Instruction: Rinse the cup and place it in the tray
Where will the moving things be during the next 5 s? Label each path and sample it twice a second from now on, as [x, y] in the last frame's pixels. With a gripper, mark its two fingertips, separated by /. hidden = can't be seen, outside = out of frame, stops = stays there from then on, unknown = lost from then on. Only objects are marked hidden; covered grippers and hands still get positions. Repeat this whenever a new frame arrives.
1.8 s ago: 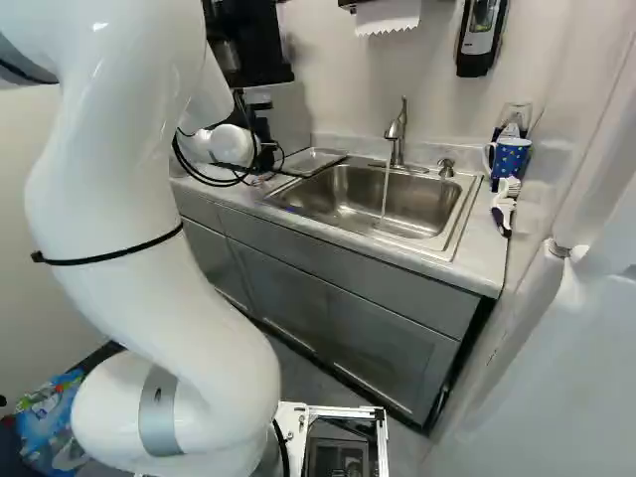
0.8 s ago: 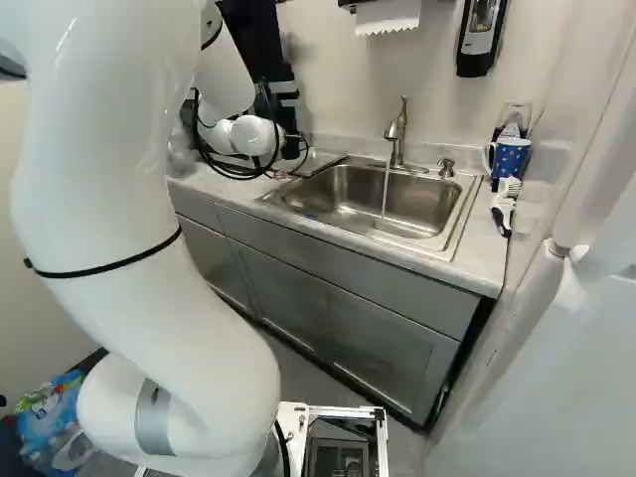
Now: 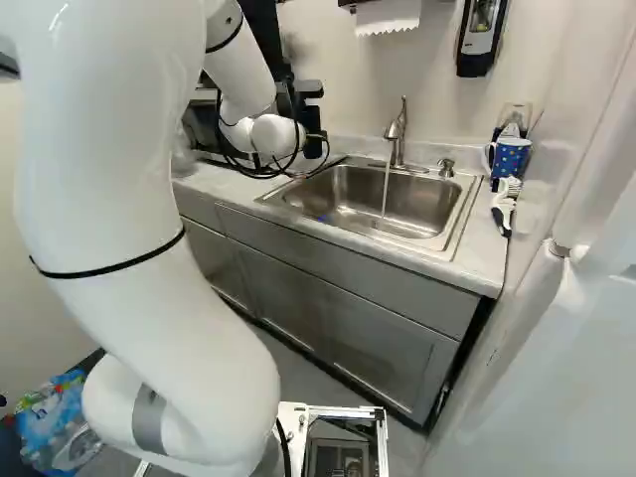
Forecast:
dark blue cup: [310, 132] [324, 140] [336, 153] [348, 160] [360, 167] [370, 176] [378, 183] stops
robot gripper: [302, 132]/[323, 136] [315, 140]/[337, 144] [327, 154]/[348, 158] [339, 161]/[361, 165] [350, 169]/[372, 173] [360, 178]/[382, 182] [368, 183]/[390, 187] stops

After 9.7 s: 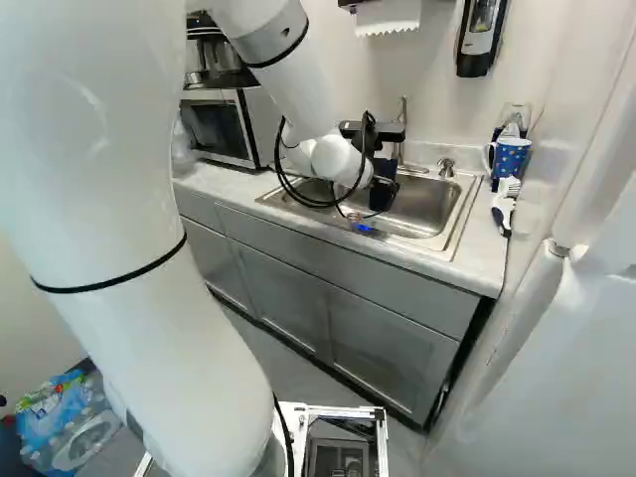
dark blue cup: [383, 184] [375, 182] [361, 175] [353, 161] [349, 152] [345, 149] [345, 148] [346, 147] [349, 145] stops
robot gripper: [373, 183]/[395, 187] [365, 181]/[387, 185] [352, 173]/[374, 177] [344, 159]/[366, 163] [340, 151]/[362, 155] [336, 148]/[358, 152] [336, 146]/[357, 152] [337, 145]/[356, 155] [340, 143]/[355, 158] [342, 142]/[352, 161] [343, 139]/[350, 162]

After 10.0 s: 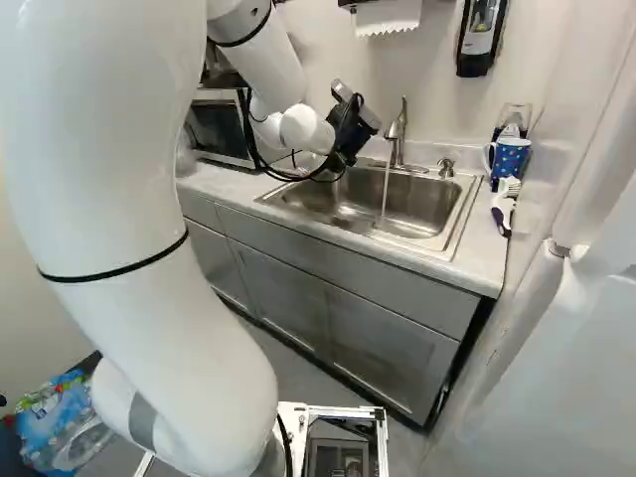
dark blue cup: [351, 144] [348, 148] [346, 148] [341, 145] [335, 141] [323, 136] [312, 134] [307, 137] [306, 145] stops
robot gripper: [341, 142]/[353, 161] [338, 145]/[356, 157] [336, 148]/[357, 154] [331, 146]/[352, 151] [325, 143]/[346, 148] [314, 138]/[334, 142] [303, 134]/[323, 138] [298, 137]/[318, 141] [297, 144]/[319, 147] [293, 143]/[325, 148] [290, 138]/[329, 143]

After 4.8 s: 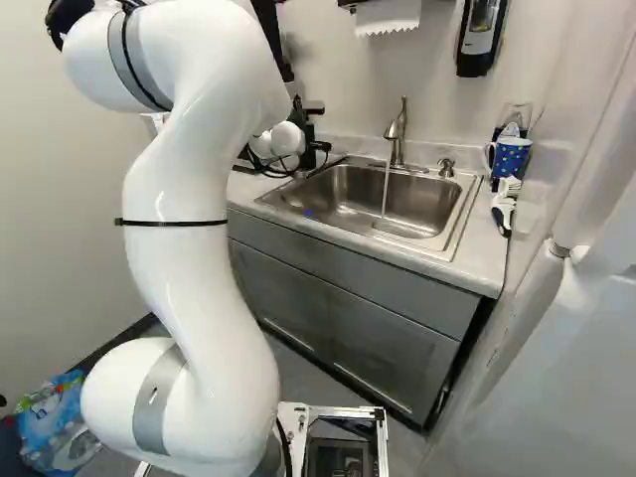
robot gripper: [290, 142]/[329, 147] [289, 132]/[329, 137] [288, 123]/[328, 127] [288, 113]/[328, 117] [295, 104]/[335, 108] [303, 97]/[345, 101] [314, 90]/[356, 93] [323, 80]/[366, 83] [333, 76]/[376, 79] [344, 76]/[388, 79] [356, 76]/[400, 79]

